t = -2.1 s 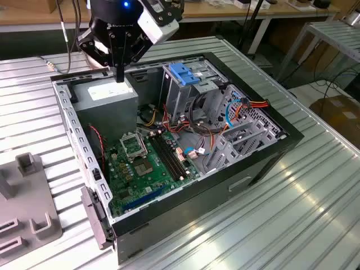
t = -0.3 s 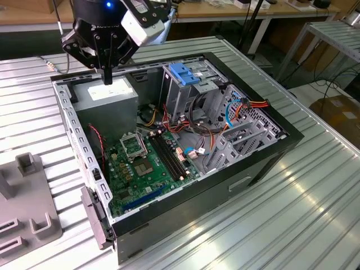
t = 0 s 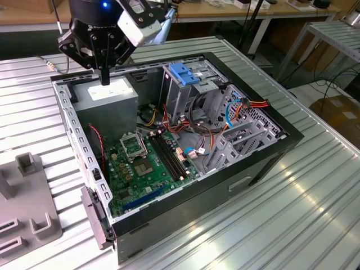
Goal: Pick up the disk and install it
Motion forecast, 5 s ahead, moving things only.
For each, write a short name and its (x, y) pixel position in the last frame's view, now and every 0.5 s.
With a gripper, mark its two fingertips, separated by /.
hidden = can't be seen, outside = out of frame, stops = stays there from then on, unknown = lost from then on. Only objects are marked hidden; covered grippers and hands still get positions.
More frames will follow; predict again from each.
gripper: (107, 83)/(107, 83) (103, 84)/(103, 84) (100, 85)/(100, 85) (96, 85)/(96, 86) (92, 86)/(92, 86) (89, 87)/(89, 87) (85, 88)/(85, 88) (81, 89)/(81, 89) (78, 89)/(78, 89) (74, 90)/(74, 90) (67, 92)/(67, 92)

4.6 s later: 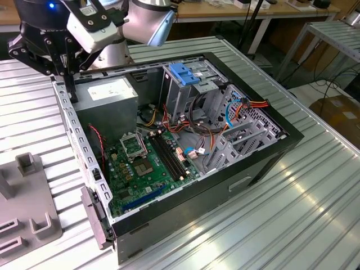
gripper: (73, 90)/(73, 90) (65, 92)/(65, 92) (54, 94)/(54, 94) (29, 96)/(29, 96) (17, 98)/(17, 98) outside outside outside outside outside outside

